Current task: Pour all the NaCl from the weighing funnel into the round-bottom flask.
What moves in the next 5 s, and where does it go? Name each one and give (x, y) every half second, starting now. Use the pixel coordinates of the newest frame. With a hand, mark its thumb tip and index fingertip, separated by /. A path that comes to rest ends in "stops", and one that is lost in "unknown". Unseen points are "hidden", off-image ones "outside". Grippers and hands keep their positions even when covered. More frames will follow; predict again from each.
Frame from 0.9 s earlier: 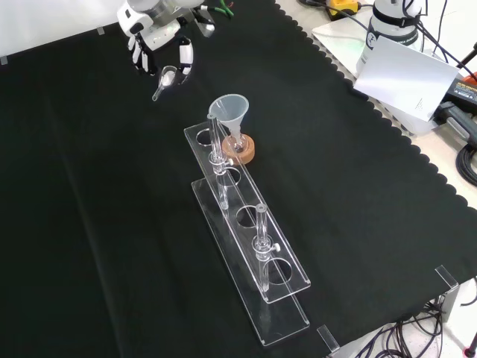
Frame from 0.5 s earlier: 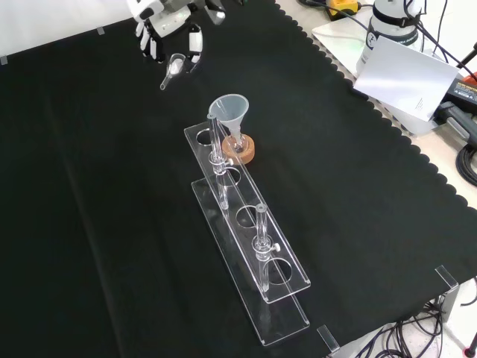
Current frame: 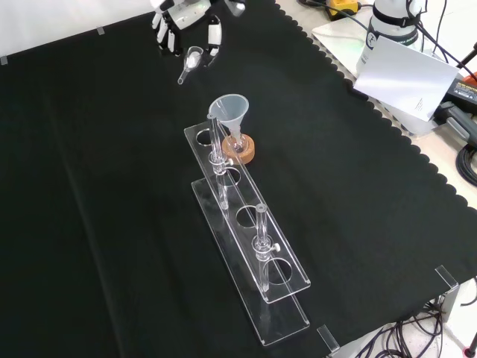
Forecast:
glass weighing funnel: (192, 62) (207, 57) (220, 59) (226, 63) (227, 69) (230, 72) (233, 68) (229, 65) (230, 68) (231, 71) (232, 72)
five-fingered robot hand: (210, 58)/(179, 53) (226, 53)/(194, 48) (240, 55)/(207, 51) (246, 59)/(213, 56) (247, 64)/(214, 63) (249, 67)/(216, 67) (253, 61)/(219, 62) (249, 58)/(214, 60) (249, 61)/(215, 63) (250, 64)/(217, 67) (251, 66)/(218, 69)

